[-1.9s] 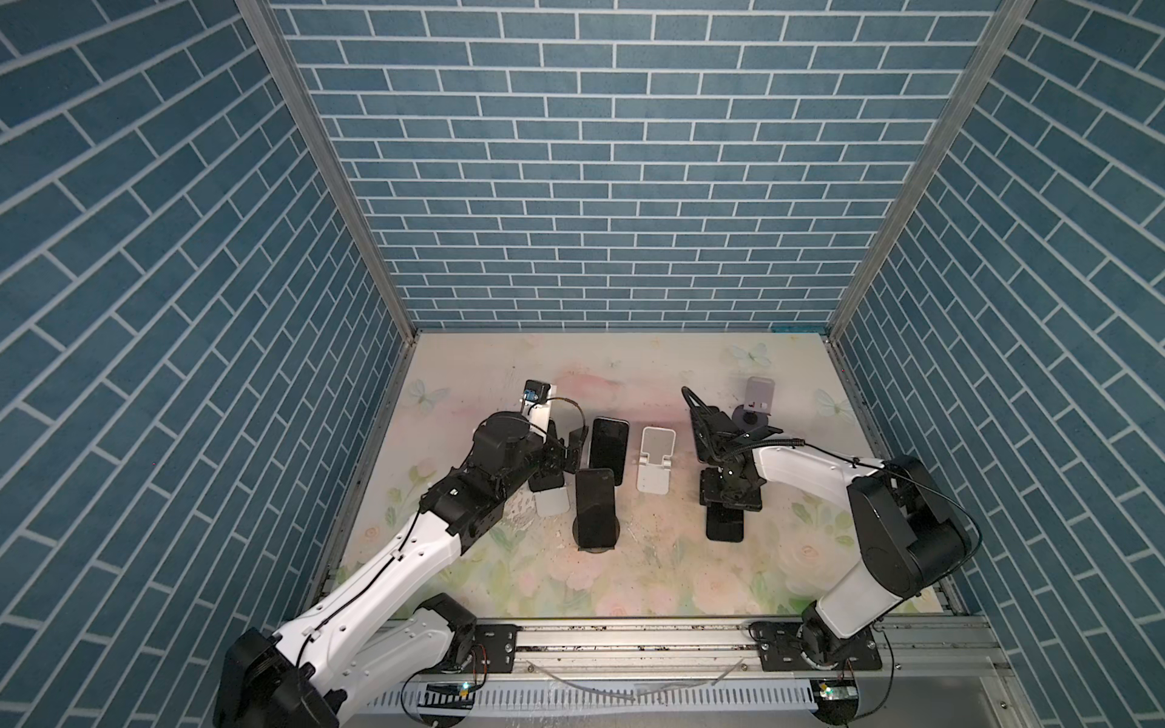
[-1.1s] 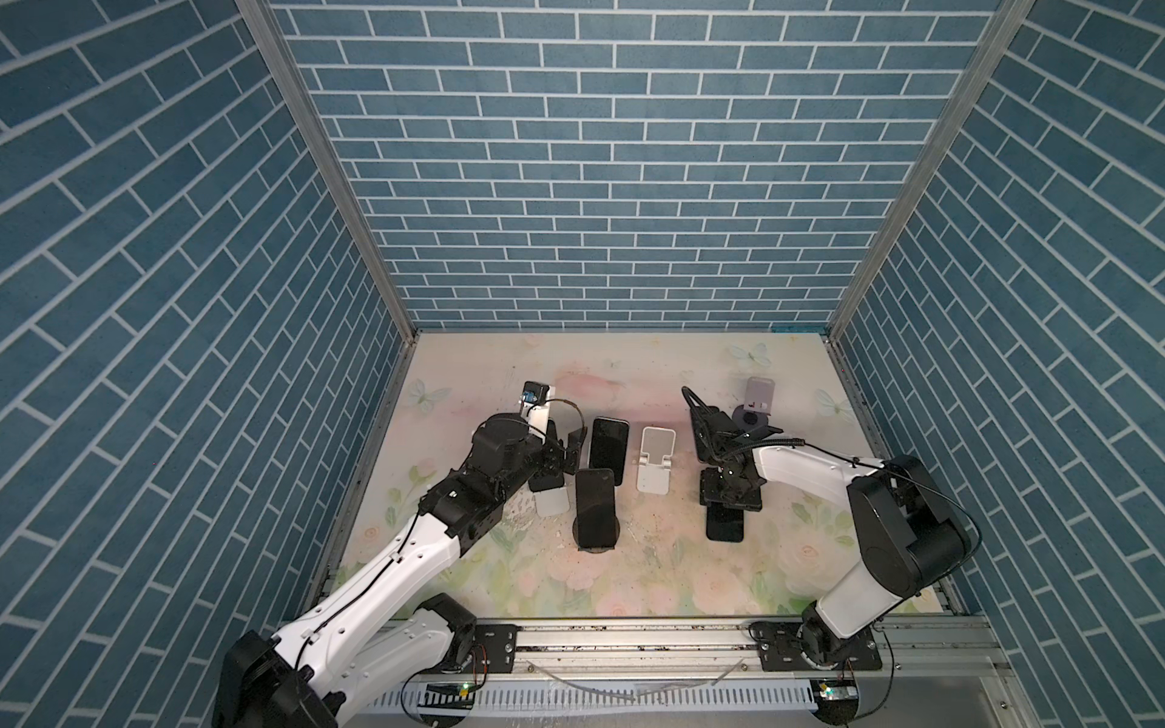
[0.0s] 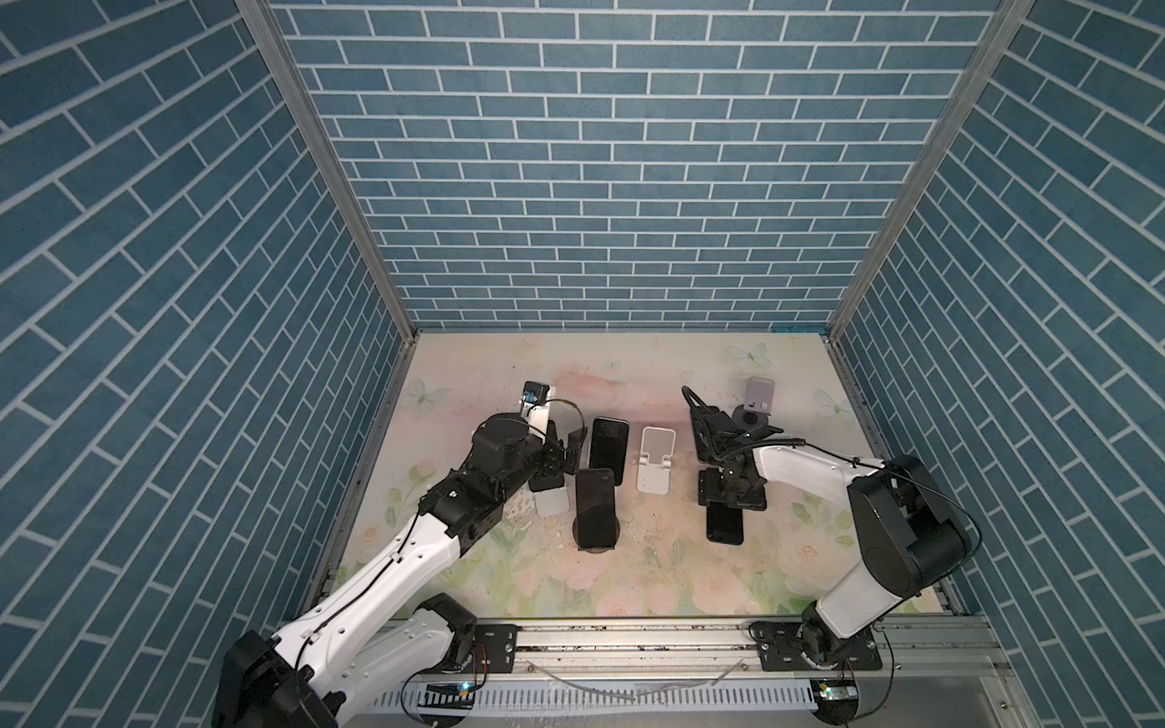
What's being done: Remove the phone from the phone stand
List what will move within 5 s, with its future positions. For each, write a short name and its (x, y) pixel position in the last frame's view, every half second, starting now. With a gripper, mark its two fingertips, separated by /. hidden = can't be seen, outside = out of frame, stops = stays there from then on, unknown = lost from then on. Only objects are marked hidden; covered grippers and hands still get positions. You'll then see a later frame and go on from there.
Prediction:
white folding phone stand: (655, 459) (655, 459) (655, 459) (655, 459) (655, 459) (655, 459) (655, 459) (655, 459) (655, 459) (667, 448) (680, 437)
robot's right gripper: (705, 503)/(743, 507) (707, 500)/(746, 502) (710, 474)/(749, 475) (689, 461)/(727, 457) (660, 448)/(699, 443) (643, 432)/(682, 427) (640, 431)/(678, 428) (644, 431)/(679, 431) (642, 433)/(670, 435) (651, 430)/(679, 431) (662, 402)/(690, 403)

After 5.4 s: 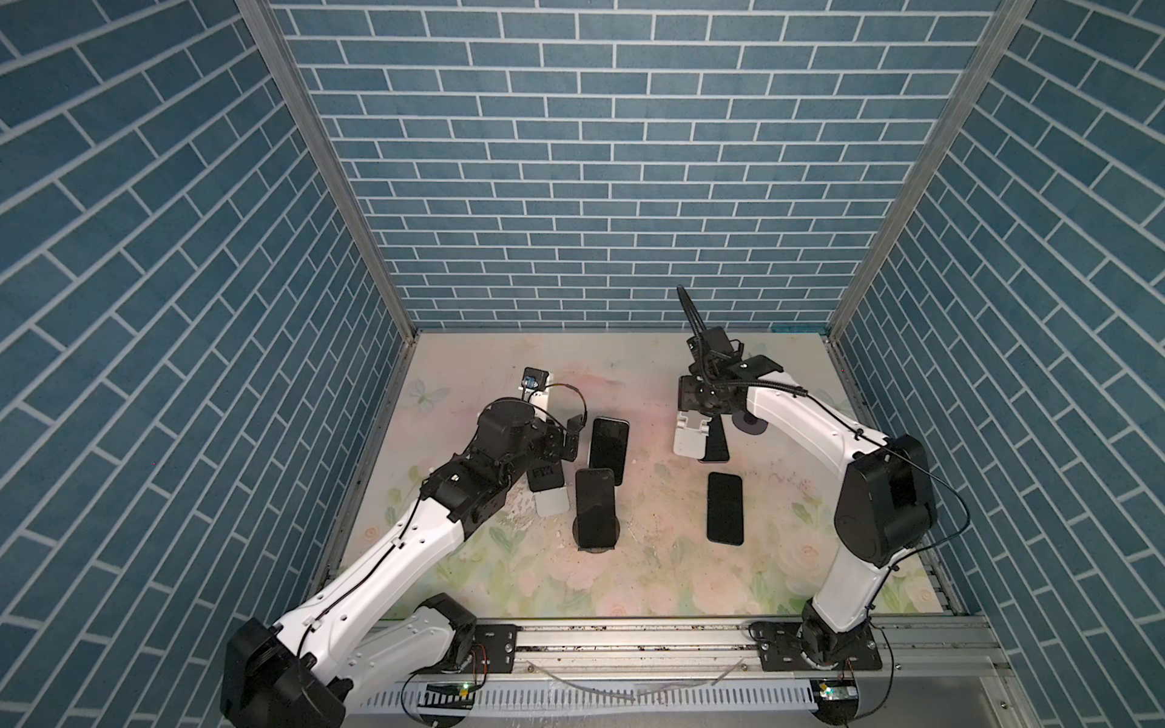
white folding phone stand: (692, 428) (745, 449) (774, 453) stops
robot's left gripper: (534, 405)/(581, 418) (534, 406)/(582, 419) (535, 407)/(582, 419) (535, 407)/(582, 419) (534, 405)/(582, 418) (531, 404)/(580, 416) (531, 405)/(579, 417) (511, 413)/(562, 418) (516, 447)/(567, 446) (539, 482)/(591, 480) (550, 488)/(602, 489)
robot's right gripper: (682, 398)/(710, 400) (737, 418)/(766, 424) (773, 421)/(803, 431) (771, 421)/(800, 431) (773, 425)/(801, 435) (769, 426)/(811, 441) (781, 413)/(828, 429) (733, 386)/(779, 391) (705, 392)/(748, 395) (693, 385)/(734, 387) (686, 390)/(728, 391)

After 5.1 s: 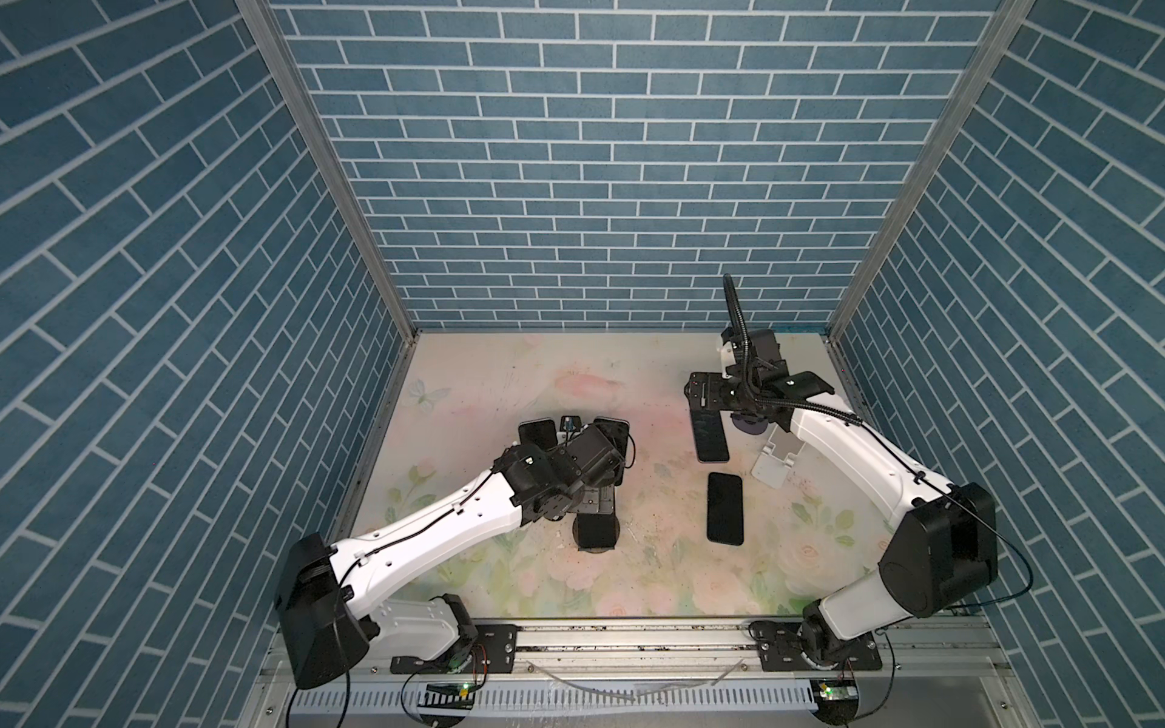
black phone: (595, 508) (595, 508) (595, 508) (595, 508) (595, 508) (595, 507) (596, 503) (599, 499) (611, 494) (632, 490) (657, 492)
robot's left gripper: (551, 489)/(603, 491) (561, 490)/(613, 491) (570, 491)/(620, 493) (575, 490)/(624, 492) (580, 488)/(617, 490) (580, 488)/(617, 490) (577, 482)/(614, 486) (581, 480)/(619, 485) (593, 473)/(631, 480) (615, 466)/(653, 475) (643, 468)/(680, 479)
robot's right gripper: (686, 390)/(727, 391) (684, 391)/(725, 392) (683, 392)/(724, 393) (683, 392)/(723, 393) (681, 394)/(721, 395) (680, 394)/(721, 395) (679, 394)/(719, 395) (677, 395)/(717, 396) (677, 395)/(717, 396) (688, 386)/(730, 387) (729, 375)/(779, 378)

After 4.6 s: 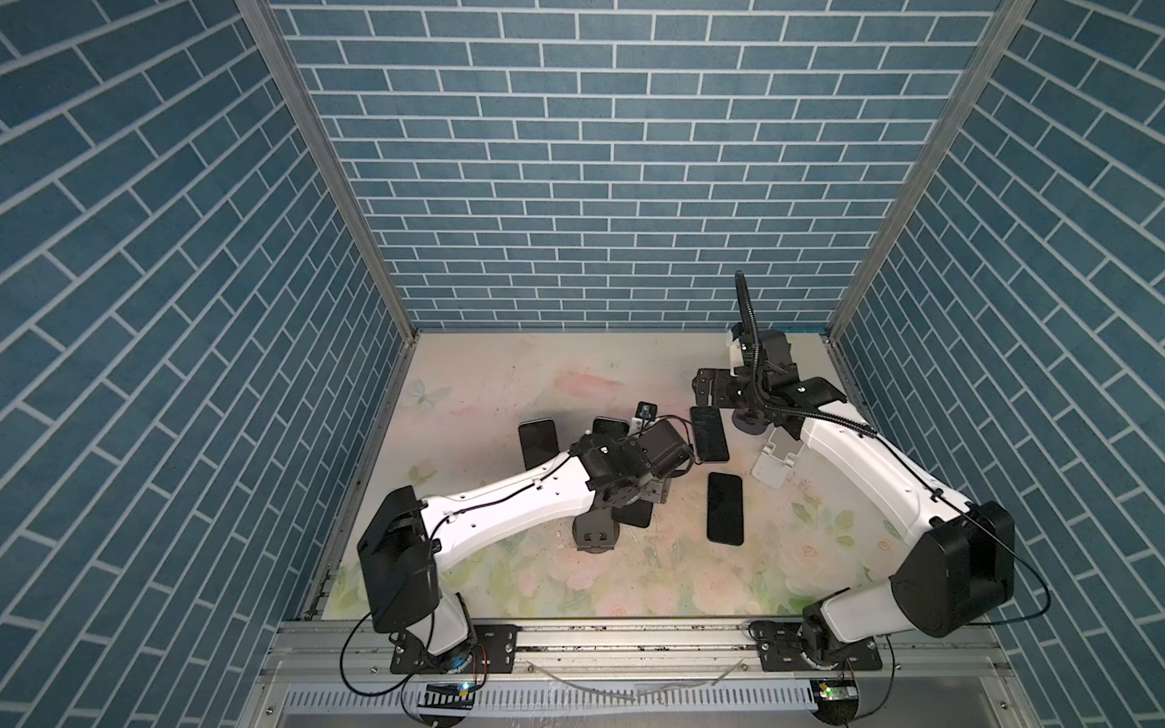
black phone: (637, 490) (663, 493) (677, 500) stops
robot's left gripper: (621, 466)/(659, 475) (648, 468)/(685, 480) (667, 474)/(702, 487) (668, 478)/(701, 491) (664, 484)/(697, 494) (668, 482)/(700, 492) (669, 480)/(701, 490) (664, 473)/(702, 486) (667, 455)/(709, 472) (645, 441)/(689, 461) (606, 417)/(656, 431)
robot's right gripper: (694, 383)/(737, 384) (736, 372)/(786, 376) (752, 374)/(805, 378) (753, 374)/(806, 379) (756, 376)/(810, 381) (756, 377)/(808, 382) (750, 380)/(801, 383) (745, 382)/(795, 386) (750, 382)/(800, 390) (752, 387)/(802, 395) (728, 415)/(776, 417)

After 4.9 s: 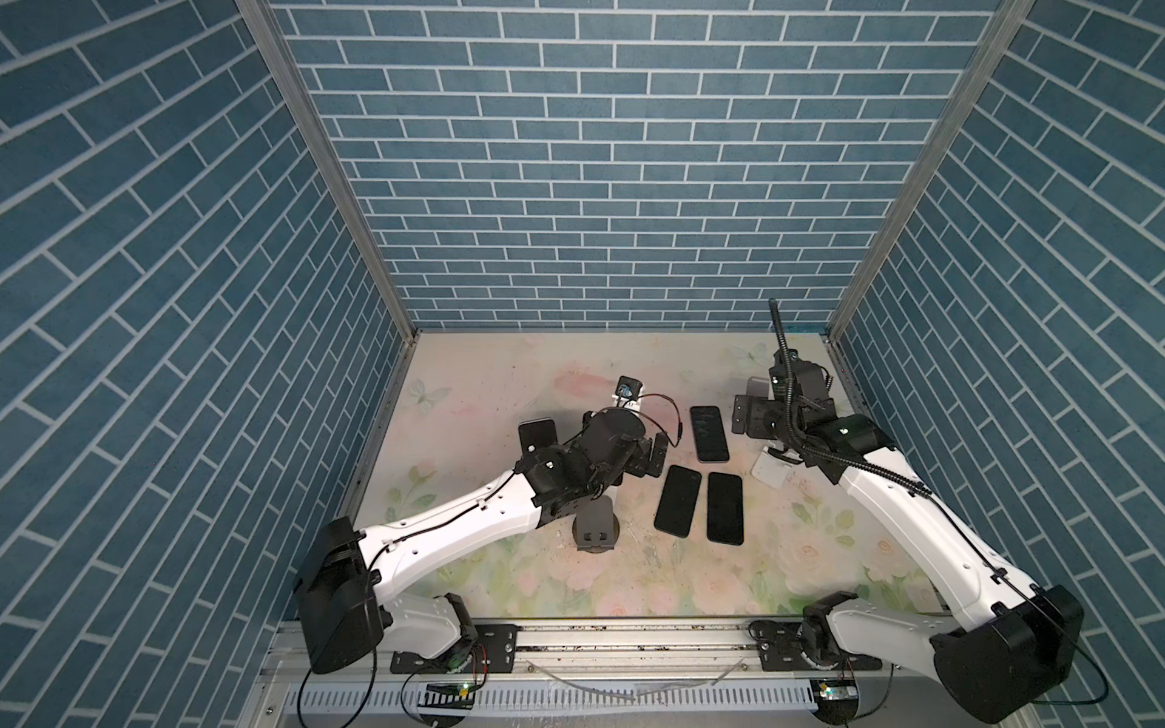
robot's left gripper: (616, 418)/(664, 434) (555, 426)/(605, 427) (508, 440)/(560, 434) (476, 459)/(529, 449) (459, 469)/(513, 457) (459, 470)/(513, 460) (456, 474)/(510, 464) (460, 473)/(513, 463) stops
robot's right gripper: (735, 407)/(785, 411) (682, 443)/(730, 437) (625, 470)/(671, 456) (592, 491)/(637, 472) (575, 501)/(620, 482) (575, 510)/(619, 491) (574, 511)/(617, 492) (582, 519)/(623, 501) (588, 520)/(616, 507) (597, 522)/(619, 511) (605, 517)/(627, 511)

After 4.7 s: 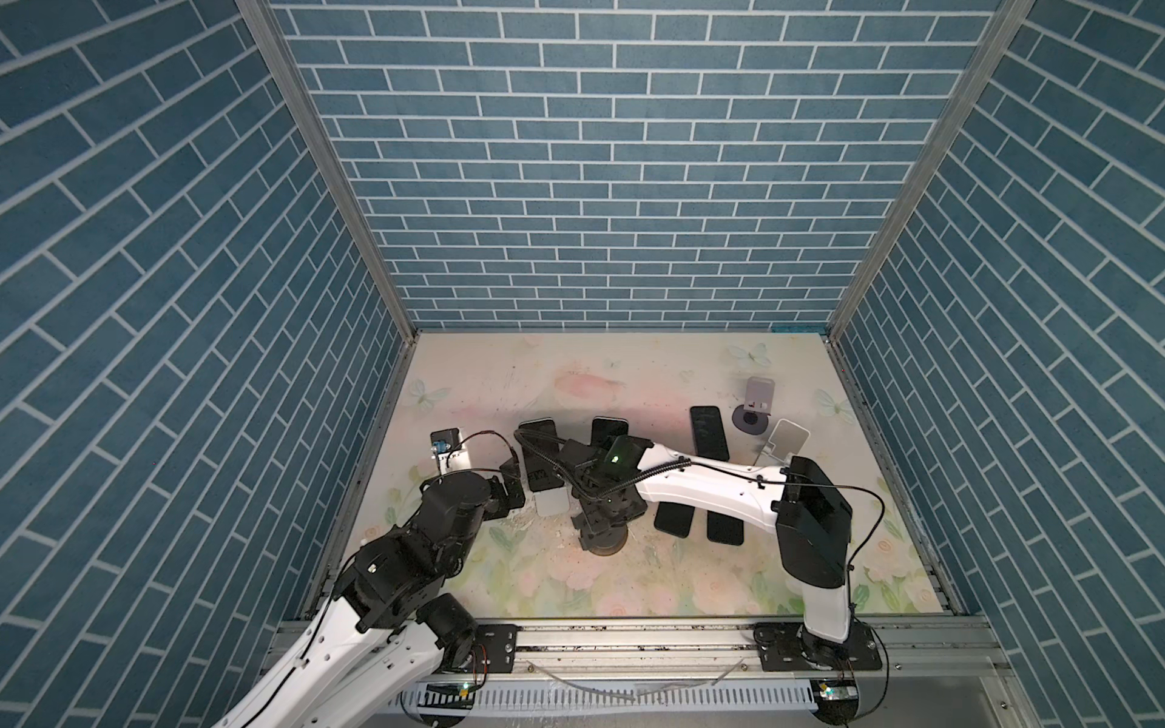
dark grey round-base phone stand: (601, 526) (600, 525) (600, 523) (624, 512) (670, 483) (687, 434) (688, 388) (697, 369) stops
robot's left gripper: (464, 470)/(517, 461) (465, 470)/(518, 460) (465, 470)/(519, 460) (467, 469)/(521, 460) (476, 462)/(530, 455) (491, 449)/(544, 446) (509, 437)/(561, 438) (516, 433)/(568, 434) stops
robot's right gripper: (599, 523)/(622, 513) (599, 515)/(619, 511) (594, 514)/(595, 514) (615, 514)/(615, 514) (673, 473)/(674, 473) (682, 426)/(683, 426) (690, 369)/(690, 369) (700, 356)/(700, 356) (702, 366)/(702, 366) stops

